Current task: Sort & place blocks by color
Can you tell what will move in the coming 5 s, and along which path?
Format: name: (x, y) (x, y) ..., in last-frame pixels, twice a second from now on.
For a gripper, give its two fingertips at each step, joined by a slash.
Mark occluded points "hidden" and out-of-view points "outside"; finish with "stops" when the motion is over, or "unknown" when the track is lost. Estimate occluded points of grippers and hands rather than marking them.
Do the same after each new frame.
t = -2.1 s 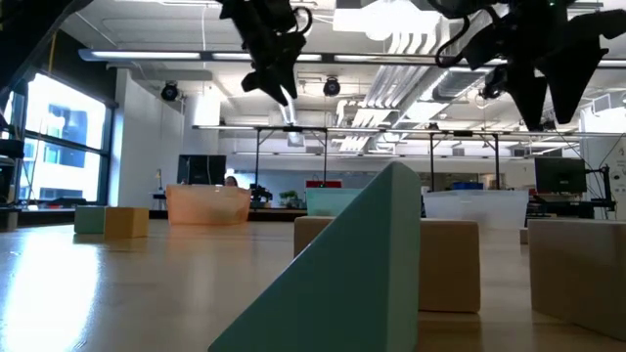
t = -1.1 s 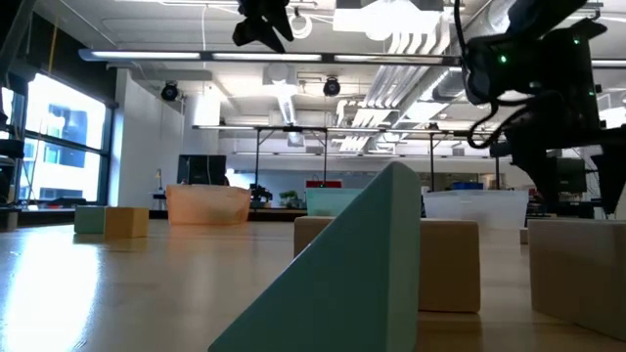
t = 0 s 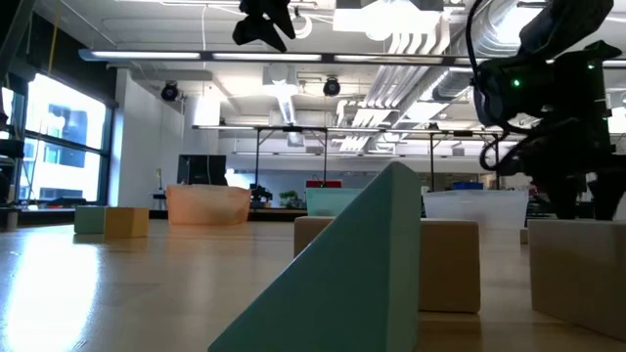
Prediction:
flat orange block: hidden (490, 169) (436, 127) (368, 75) (332, 82) (331, 145) (343, 172) (348, 177) (352, 181) hidden hidden
robot's left gripper: (285, 50)/(292, 39) (282, 53)/(291, 41) (289, 48)/(295, 33) (294, 46)/(298, 32) (289, 49)/(293, 34) (272, 68)/(275, 52) (276, 97)/(277, 81) (310, 126)/(309, 114) (316, 177)/(313, 173) (327, 200)/(323, 199) (331, 213)/(326, 215)
robot's right gripper: (597, 235)/(577, 232) (523, 192)/(511, 189) (418, 110)/(416, 112) (351, 64)/(354, 69) (328, 88)/(333, 91) (326, 153)/(332, 155) (342, 179)/(348, 180) (346, 183)/(352, 185) (347, 184)/(357, 188) (347, 167)/(361, 173) (364, 155)/(379, 161)

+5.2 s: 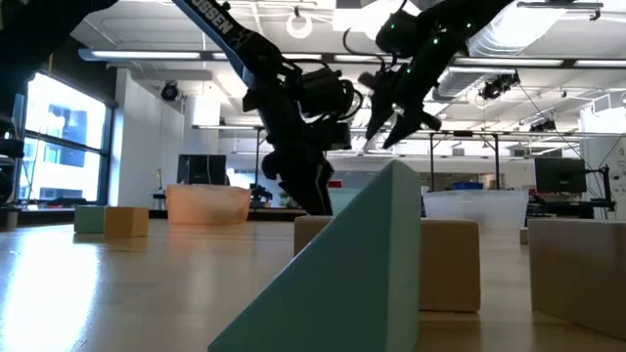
flat green block: hidden hidden hidden hidden hidden hidden (306, 226) (296, 226) (290, 226) stops
robot's left gripper: (331, 219)/(325, 222) (335, 217)/(330, 220) (335, 219)/(330, 223) (330, 222)/(323, 228) (332, 222)/(330, 225) (330, 221)/(329, 221) (323, 218)/(320, 219) (282, 226)/(278, 226) (299, 205)/(293, 205) (295, 229)/(287, 232) (293, 229)/(289, 231)
robot's right gripper: (367, 140)/(383, 148) (378, 84)/(392, 96) (384, 67)/(399, 79) (384, 67)/(398, 79) (383, 66)/(398, 79) (383, 66)/(397, 78) (383, 66)/(397, 78) (384, 67)/(398, 80) (385, 68)/(399, 80) (387, 71)/(401, 83) (389, 72)/(403, 84)

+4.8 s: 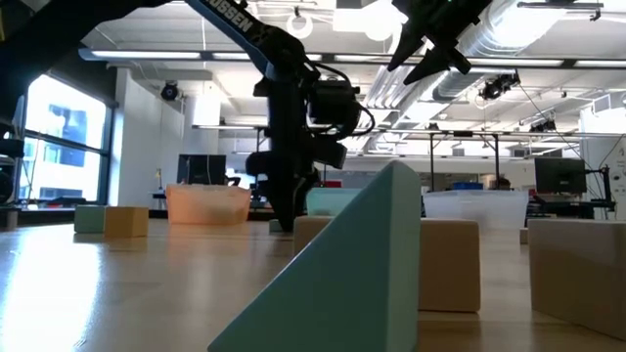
flat green block: (290, 226) (287, 201) (263, 161) (225, 165) (213, 183) (211, 196) hidden hidden hidden hidden hidden
robot's left gripper: (295, 229)/(287, 232) (290, 205)/(287, 205) (266, 153)/(267, 153) (216, 161)/(222, 161) (213, 189)/(219, 189) (215, 191)/(224, 192) (215, 189)/(226, 189) (234, 154)/(244, 151) (241, 92)/(252, 84) (228, 51)/(239, 39) (223, 35)/(233, 22)
robot's right gripper: (389, 73)/(403, 84) (385, 66)/(399, 79) (366, 27)/(377, 46) (364, 16)/(376, 36) (365, 29)/(378, 52) (435, 81)/(454, 98) (499, 109)/(520, 120) (531, 82)/(534, 111) (556, 22)/(507, 79) (590, 16)/(490, 79) outside/(515, 168)

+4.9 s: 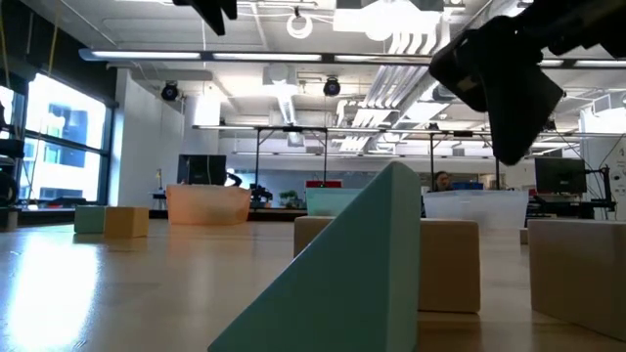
beige cube: (593, 277) (593, 277) (591, 273) (578, 242) (524, 187) (475, 133) (456, 99) (471, 107) (482, 142) (478, 161) (474, 181)
robot's left gripper: (223, 36)/(234, 23) (223, 36)/(234, 23) (224, 36)/(235, 25) (225, 44)/(236, 36) (225, 49)/(236, 44) (227, 49)/(235, 44) (230, 49)/(234, 44) (232, 48)/(235, 44) (234, 48)/(237, 41) (220, 63)/(225, 54) (181, 132)/(175, 125)
robot's right gripper: outside/(512, 156) outside/(509, 196) outside/(513, 251) outside/(564, 257) (514, 172)/(495, 171) (454, 126)/(452, 123) (445, 94)/(453, 93) (465, 106)/(474, 103) (470, 149)/(477, 147) (468, 185)/(473, 183) (463, 192)/(467, 190)

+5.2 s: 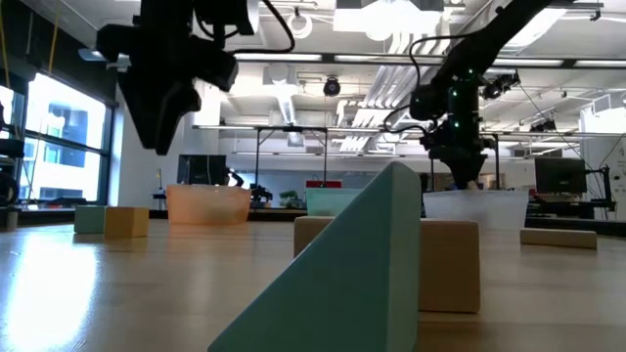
orange cube: (126, 222) (126, 222) (126, 222) (126, 222) (153, 209) (232, 169) (297, 138) (314, 147) (326, 172) (328, 191) (328, 197)
robot's left gripper: (163, 155)/(153, 151) (134, 191)/(113, 185) (145, 205)/(126, 204) (138, 236)/(118, 239) (143, 233)/(133, 233) (258, 172)/(258, 170) (302, 145)/(304, 142) (320, 144)/(322, 143) (329, 181)/(331, 179) (330, 188)/(334, 185) (328, 187)/(334, 183)
robot's right gripper: (462, 192)/(467, 190) (462, 194)/(468, 190) (458, 193)/(465, 189) (457, 193)/(464, 189) (449, 173)/(457, 171) (422, 136)/(432, 139) (405, 122)/(417, 127) (396, 111)/(411, 116) (399, 106)/(414, 110) (434, 112)/(451, 117) (509, 126)/(527, 128)

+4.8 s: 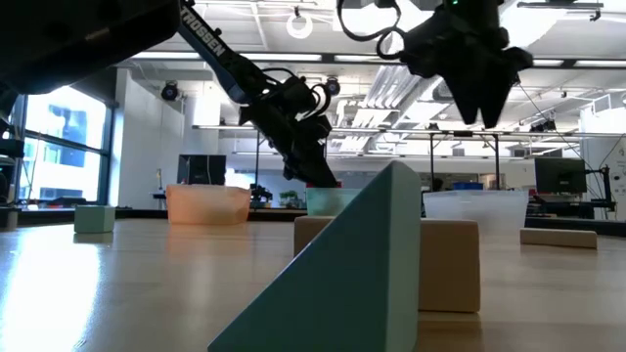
robot's left gripper: (329, 188)/(334, 185) (323, 169)/(328, 166) (313, 138)/(316, 131) (316, 114)/(318, 102) (305, 69)/(304, 45) outside outside outside (285, 12)/outside (281, 35)/(286, 25) (276, 47)/(281, 41)
robot's right gripper: (473, 125)/(490, 128) (604, 120)/(622, 122) outside outside outside outside outside outside outside outside (546, 123)/(547, 123)

